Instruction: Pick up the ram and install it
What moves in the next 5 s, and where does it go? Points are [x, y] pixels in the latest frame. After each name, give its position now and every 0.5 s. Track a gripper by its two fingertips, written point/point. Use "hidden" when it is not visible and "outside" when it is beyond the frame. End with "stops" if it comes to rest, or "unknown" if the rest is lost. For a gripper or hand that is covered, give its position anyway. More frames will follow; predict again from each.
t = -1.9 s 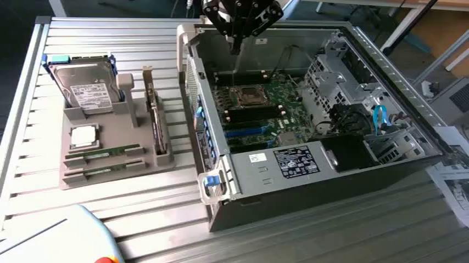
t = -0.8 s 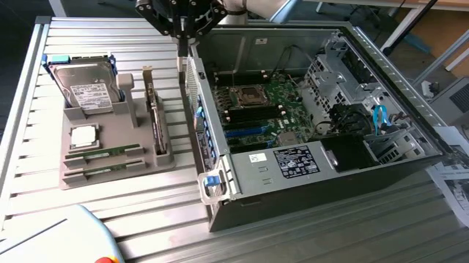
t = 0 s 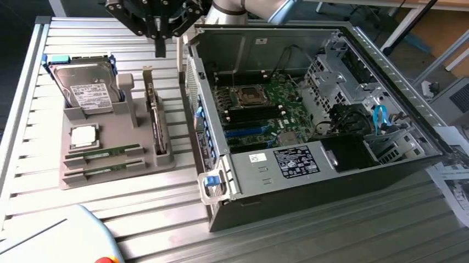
black robot gripper: [158, 57]/[163, 57] [137, 58]/[142, 58] [116, 58]/[121, 58] [95, 59]/[100, 59] [94, 63]/[99, 63] [93, 71]/[99, 71] [92, 81]/[98, 81] [91, 93]/[98, 93] [91, 99]/[98, 98] [90, 103]/[98, 103] [90, 108]/[98, 107]

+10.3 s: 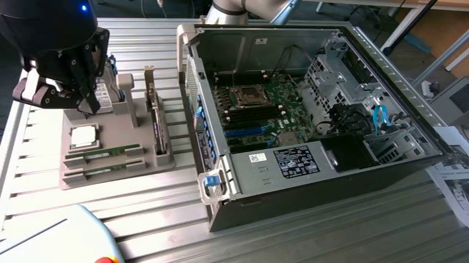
black robot gripper: [91, 114]/[95, 110] [90, 114]/[94, 110] [90, 115]/[93, 110] [89, 115]/[90, 110] [88, 117]/[89, 109] [87, 119]/[88, 107] [87, 121]/[88, 105] [88, 122]/[88, 106] [89, 124]/[89, 109] [91, 128]/[90, 114] [93, 132]/[92, 119]

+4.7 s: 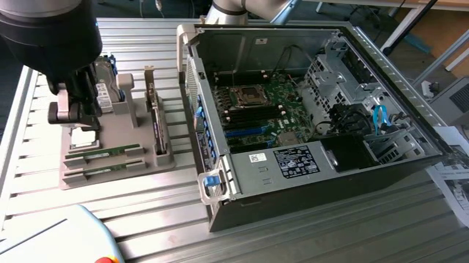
black robot gripper: [92, 130]/[91, 116] [93, 134]/[92, 121] [95, 137]/[94, 125] [97, 141]/[95, 129] [98, 145]/[97, 133] [100, 149]/[98, 137] [101, 153]/[100, 142] [103, 156]/[102, 145] [104, 160]/[103, 150] [105, 164]/[104, 154] [107, 167]/[105, 158]

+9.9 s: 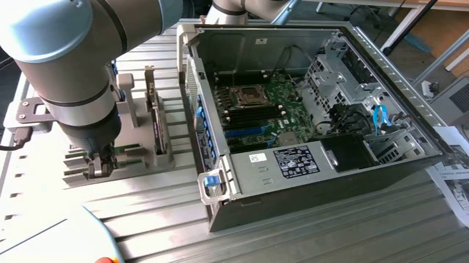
green RAM stick: [103, 167] [102, 165] [102, 163] [101, 161] [99, 158] [96, 152] [92, 145] [88, 138] [83, 131] [78, 123] [73, 116]
black robot gripper: [108, 169]/[108, 166] [108, 167]/[107, 164] [107, 165]/[106, 162] [106, 163]/[105, 160] [104, 159]/[104, 156] [102, 154]/[101, 151] [98, 147]/[97, 144] [95, 140]/[94, 137] [90, 132]/[90, 129] [86, 124]/[85, 121] [81, 116]/[80, 113]

